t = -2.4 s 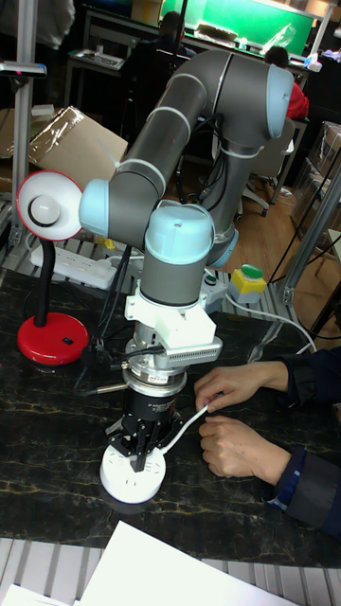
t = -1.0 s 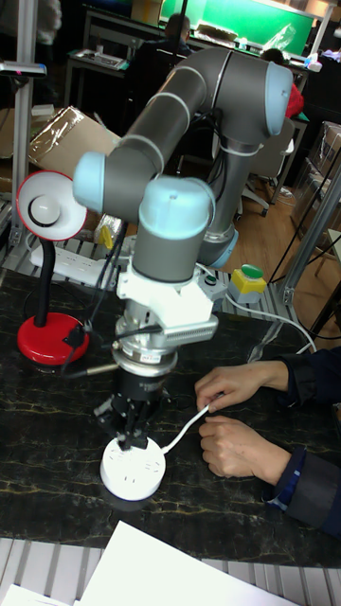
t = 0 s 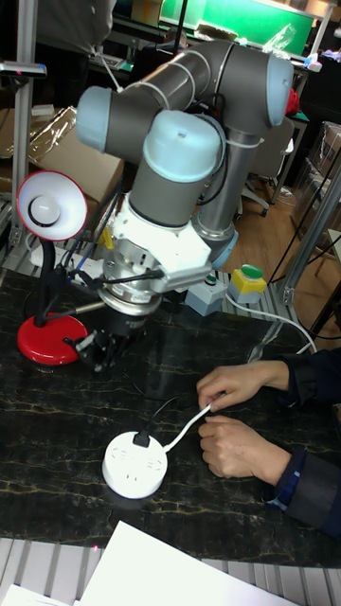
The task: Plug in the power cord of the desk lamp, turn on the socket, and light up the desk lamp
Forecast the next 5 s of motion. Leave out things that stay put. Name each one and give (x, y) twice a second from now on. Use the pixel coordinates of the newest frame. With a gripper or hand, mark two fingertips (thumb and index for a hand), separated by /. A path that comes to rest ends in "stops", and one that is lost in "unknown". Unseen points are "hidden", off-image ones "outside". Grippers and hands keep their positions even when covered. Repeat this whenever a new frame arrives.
red desk lamp: (52, 268) (52, 268) (52, 268) (52, 268) (52, 268) (50, 268) (47, 267) (45, 267) stops
black two-finger gripper: (96, 372)/(100, 374) (82, 358)/(87, 361) (74, 349)/(78, 352) (73, 348)/(77, 351) (76, 346)/(80, 349) (76, 346)/(80, 348) (74, 346)/(79, 349) (73, 347)/(77, 350) (70, 344)/(74, 347) (67, 341)/(71, 344) (67, 340)/(71, 342)
hand on the right: (212, 409)/(201, 408) (213, 410)/(202, 409) (214, 410)/(203, 409) (214, 411)/(203, 409) (172, 350)/(163, 339) (128, 308)/(121, 304) (83, 276)/(80, 291) (37, 244)/(38, 279) (111, 300)/(106, 316) (185, 355)/(175, 354) (221, 391)/(210, 384)

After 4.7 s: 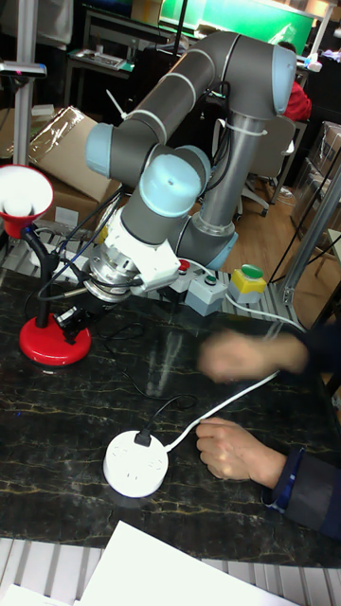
black two-finger gripper: (66, 340)/(70, 342) (68, 340)/(72, 342) (69, 340)/(74, 342) (73, 339)/(77, 341) (77, 338)/(81, 340) (80, 340)/(84, 342) (80, 346)/(84, 348) (77, 345)/(81, 347) (73, 344)/(77, 346) stops
hand on the right: (214, 378)/(202, 369) (225, 400)/(215, 394) (237, 423)/(229, 419) stops

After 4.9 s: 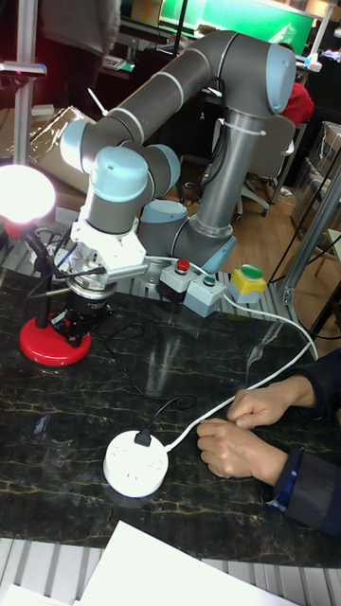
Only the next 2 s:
black two-finger gripper: (71, 345)/(76, 347) (79, 341)/(84, 343) (103, 348)/(107, 350) (132, 362)/(137, 364) (148, 370)/(152, 372)

